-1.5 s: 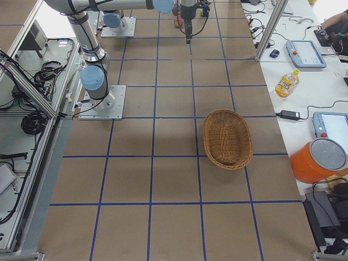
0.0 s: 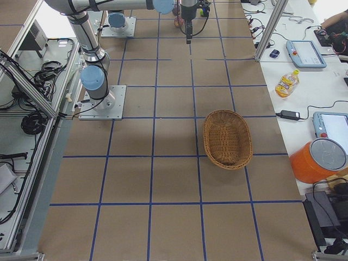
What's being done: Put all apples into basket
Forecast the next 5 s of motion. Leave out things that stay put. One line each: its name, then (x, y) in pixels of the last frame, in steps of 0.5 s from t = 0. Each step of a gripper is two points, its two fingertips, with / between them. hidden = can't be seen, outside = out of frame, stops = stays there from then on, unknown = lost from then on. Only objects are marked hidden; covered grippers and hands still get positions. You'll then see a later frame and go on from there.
red apple: (178, 22) (178, 22) (178, 22) (180, 28) (182, 42) (185, 56) (186, 63) stops
robot's left gripper: (184, 7)/(182, 13) (181, 14)/(179, 20) (179, 18)/(178, 24) (181, 19)/(180, 24) (187, 34)/(188, 38) (186, 54)/(187, 58) (188, 45)/(189, 51) (188, 14)/(187, 21) outside/(180, 4) (178, 0)/(173, 5) (178, 2)/(172, 6)
robot's right gripper: (187, 33)/(188, 43) (187, 33)/(188, 43) (187, 33)/(188, 43) (187, 33)/(188, 43) (187, 33)/(188, 43) (187, 33)/(188, 43) (187, 33)/(188, 43) (187, 33)/(188, 44) (187, 36)/(188, 47) (189, 43)/(192, 52) (191, 55)/(194, 63)

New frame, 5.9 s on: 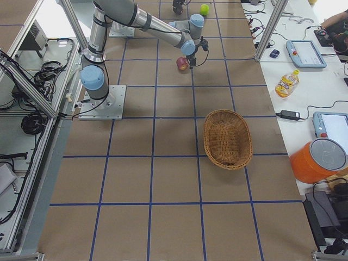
red apple: (182, 64) (179, 64) (179, 64) (184, 65) (194, 74) (210, 95) (221, 113) (226, 127) (230, 143) (235, 149) (236, 150)
dark purple apple: (178, 9) (180, 8) (182, 7) hidden hidden hidden (183, 59) stops
robot's left gripper: (180, 7)/(175, 10) (182, 4)/(178, 7) (184, 8)/(180, 12) (183, 14)/(180, 18) (183, 27)/(182, 32) (183, 49)/(183, 54) (183, 56)/(183, 61) (192, 38)/(191, 43) (196, 10)/(194, 15) outside/(201, 6) (206, 4)/(203, 10)
robot's right gripper: (186, 60)/(189, 68) (181, 60)/(184, 69) (177, 60)/(181, 68) (179, 61)/(182, 68) (199, 68)/(200, 76) (214, 89)/(215, 99) (225, 113)/(227, 124) (230, 123)/(232, 134) (232, 140)/(235, 151) (237, 146)/(240, 158) (235, 145)/(239, 157)

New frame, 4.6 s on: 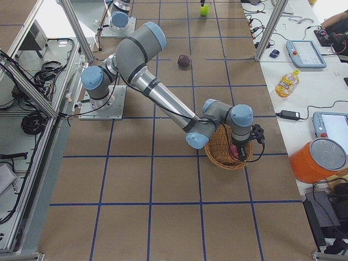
dark purple apple: (184, 61) (184, 61) (184, 61) (184, 61) (184, 61) (184, 61) (184, 61) (184, 61) (184, 61) (184, 62) (192, 63)
green apple: (204, 10) (205, 9) (205, 8) (207, 7) hidden hidden hidden hidden hidden (201, 17) hidden
robot's left gripper: outside/(202, 6) (206, 4)/(202, 10) (204, 7)/(202, 13) (206, 4)/(204, 8) (202, 6)/(201, 10) (199, 9)/(198, 13) (197, 11)/(197, 16) (196, 13)/(196, 18) (198, 14)/(197, 19) (198, 17)/(198, 21) (197, 21)/(197, 26)
robot's right gripper: (238, 147)/(241, 158) (235, 145)/(239, 157) (236, 141)/(240, 157) (234, 130)/(239, 146) (228, 94)/(235, 108) (218, 65)/(221, 79) (203, 49)/(203, 60) (192, 46)/(191, 55) (186, 53)/(186, 62) (183, 59)/(182, 67) (184, 59)/(184, 66)

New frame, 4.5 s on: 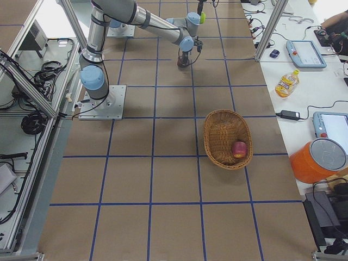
dark purple apple: (184, 61) (191, 63) (199, 65) (207, 77) (217, 101) (226, 124) (231, 132) (234, 133) stops
green apple: (201, 17) hidden hidden hidden hidden (189, 61) stops
robot's left gripper: (198, 17)/(198, 21) (197, 21)/(197, 25) (195, 25)/(195, 30) (192, 36)/(193, 42) (188, 54)/(189, 61) (191, 52)/(193, 60) (197, 29)/(201, 33) outside/(193, 6) outside outside outside
robot's right gripper: (183, 59)/(182, 67) (184, 59)/(184, 66) (196, 57)/(197, 65) (209, 78)/(211, 87) (219, 107)/(224, 117) (227, 127)/(233, 138) (230, 131)/(237, 142) (229, 125)/(237, 138) (226, 99)/(234, 111) (211, 68)/(216, 79) (199, 50)/(202, 59)

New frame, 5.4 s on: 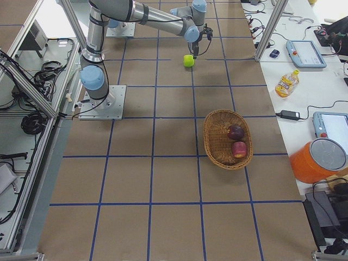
green apple: (189, 61) (189, 61) (189, 61) (189, 61) (198, 65) (208, 73) (217, 92) (226, 112) (228, 118) (229, 120) (229, 122)
robot's right gripper: (193, 50)/(194, 58) (189, 54)/(189, 63) (189, 55)/(190, 64) (189, 57)/(189, 66) (194, 58)/(195, 66) (208, 70)/(208, 79) (215, 93)/(219, 103) (226, 110)/(232, 121) (228, 114)/(234, 124) (227, 115)/(234, 126) (227, 116)/(234, 128)

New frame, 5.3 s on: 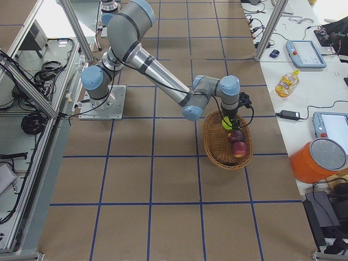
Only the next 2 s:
robot's right gripper: (227, 115)/(234, 128) (221, 103)/(229, 116) (207, 77)/(211, 91) (198, 52)/(199, 64) (192, 39)/(191, 50)

